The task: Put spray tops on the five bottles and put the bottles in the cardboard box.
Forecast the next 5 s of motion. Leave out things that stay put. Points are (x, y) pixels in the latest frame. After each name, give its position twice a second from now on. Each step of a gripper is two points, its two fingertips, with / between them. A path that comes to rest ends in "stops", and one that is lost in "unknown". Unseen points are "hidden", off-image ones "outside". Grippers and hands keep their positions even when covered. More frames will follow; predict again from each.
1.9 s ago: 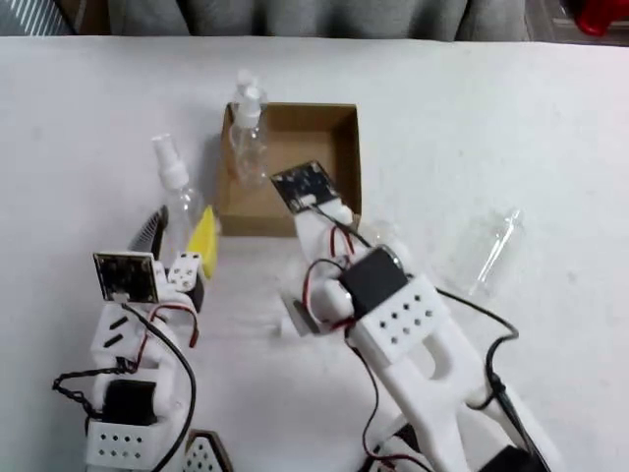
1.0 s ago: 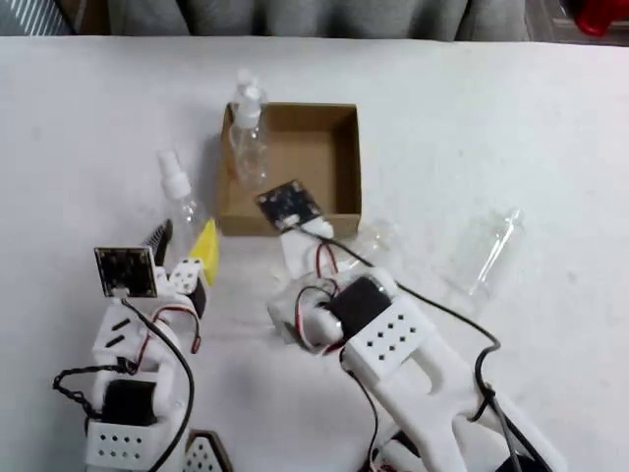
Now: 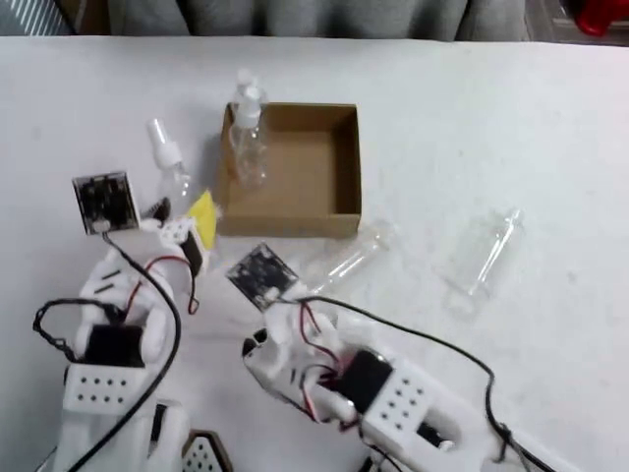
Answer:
clear bottle with white spray top: (175, 181) (205, 184) (235, 187) (247, 193) (232, 198) (228, 173) (224, 148) (226, 141) (228, 145) stops
left gripper: (166, 198)/(208, 190) (193, 195)/(238, 192) (221, 192)/(268, 194) (231, 198)/(280, 204) (220, 206)/(267, 215) (217, 180)/(263, 186) (214, 154)/(258, 158) (215, 146)/(258, 147) stops
right gripper: (246, 342)/(254, 335) (241, 326)/(249, 319) (237, 310)/(245, 302) (236, 297)/(243, 290) (240, 292)/(247, 285) (243, 292)/(251, 286) (247, 293)/(254, 287) stops

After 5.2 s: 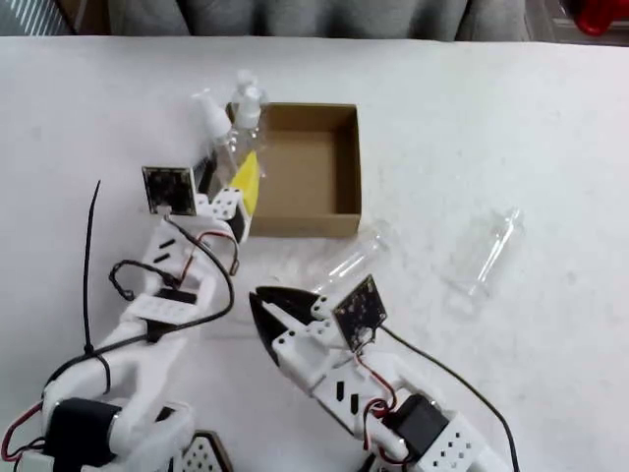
clear bottle with white spray top: (224, 149) (224, 159) (228, 170) (230, 168) (234, 171) (238, 174) (244, 180) stops
left gripper: (213, 151)/(255, 150) (213, 163)/(255, 162) (217, 174)/(257, 173) (218, 174)/(257, 173) (221, 177)/(261, 176) (223, 182)/(263, 181) (226, 187)/(270, 189) (227, 188)/(275, 192) (228, 190)/(284, 196) (225, 184)/(284, 192) (221, 176)/(282, 185)

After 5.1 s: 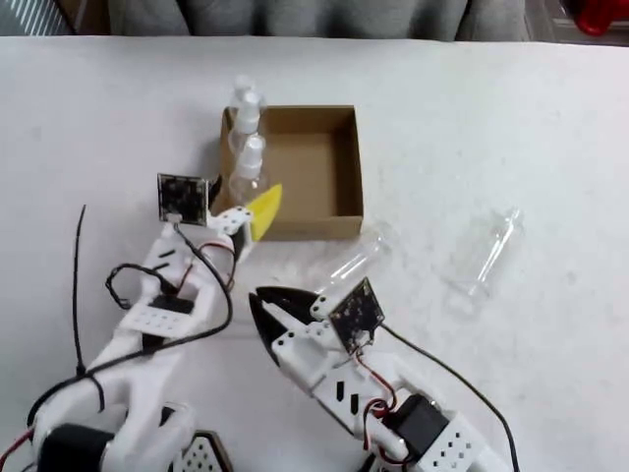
left gripper: (220, 175)/(281, 184) (211, 206)/(273, 213) (202, 236)/(265, 242) (193, 266)/(257, 271) (192, 287)/(225, 290) (189, 289)/(205, 289) (208, 292)/(222, 298) (231, 296)/(247, 309) (279, 309)/(285, 330) (318, 312)/(315, 344) (344, 312)/(340, 347)
right gripper: (250, 293)/(257, 288) (250, 293)/(257, 288) (250, 293)/(257, 288) (250, 293)/(257, 288) (321, 255)/(329, 251) (439, 287)/(447, 285) (465, 298)/(473, 296) stops

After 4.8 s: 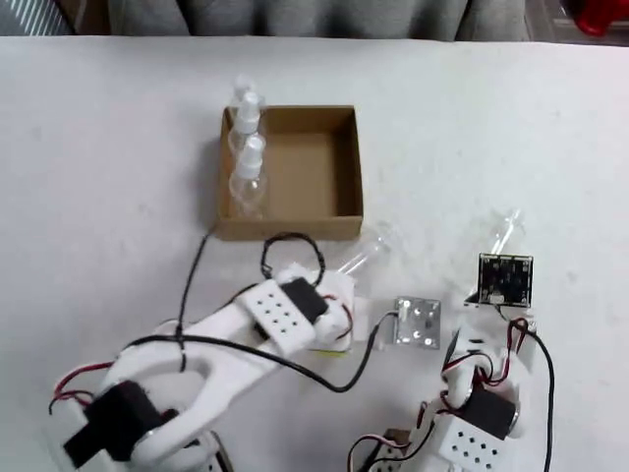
white spray top with tube: hidden hidden hidden hidden (287, 272) (193, 256) (121, 255) (106, 261) stops
left gripper: (340, 313)/(336, 349) (351, 312)/(346, 344) (351, 315)/(348, 334) (317, 293)/(319, 312) (284, 272)/(291, 290) (185, 254)/(202, 265) (114, 256)/(136, 258) (100, 264)/(122, 260) stops
right gripper: (466, 300)/(474, 298) (465, 302)/(473, 300) (465, 302)/(473, 300) (464, 302)/(472, 300) (463, 303)/(471, 301) (463, 303)/(471, 301) (458, 300)/(476, 294) (443, 285)/(475, 273) (419, 259)/(454, 249) (395, 233)/(433, 224) (382, 233)/(418, 225)

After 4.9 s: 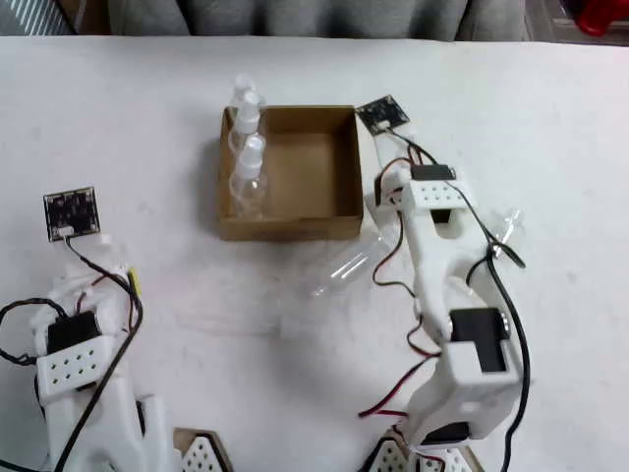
clear bottle without top: (352, 263) (374, 277) (381, 292) (374, 287) (370, 283) (370, 283) (370, 283) hidden hidden hidden (370, 283)
right gripper: (381, 228)/(419, 220) (385, 254)/(418, 246) (417, 254)/(448, 251) (390, 283)/(413, 260) (374, 300)/(391, 265) (376, 301)/(390, 264) (368, 303)/(373, 265) (351, 304)/(348, 264) (346, 301)/(343, 261) (352, 300)/(351, 261) (363, 301)/(362, 262)

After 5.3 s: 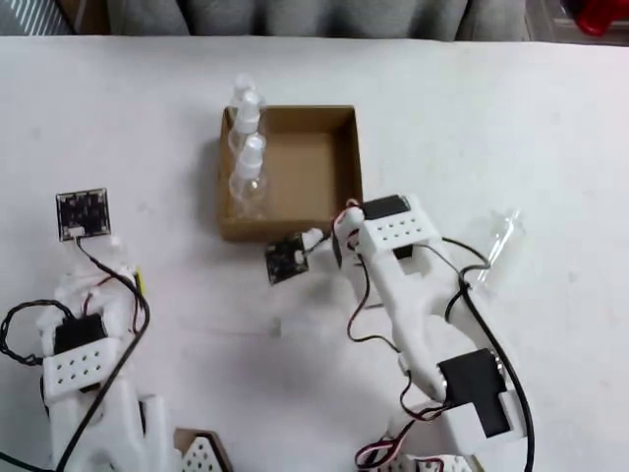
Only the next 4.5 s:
clear bottle without top: (370, 283) (374, 284) (399, 271) (463, 248) (568, 251) hidden hidden hidden hidden (602, 293)
right gripper: (371, 302)/(370, 264) (380, 301)/(376, 269) (401, 285)/(403, 259) (453, 260)/(470, 238) (557, 265)/(586, 257) (583, 292)/(610, 292) (586, 290)/(614, 290) stops

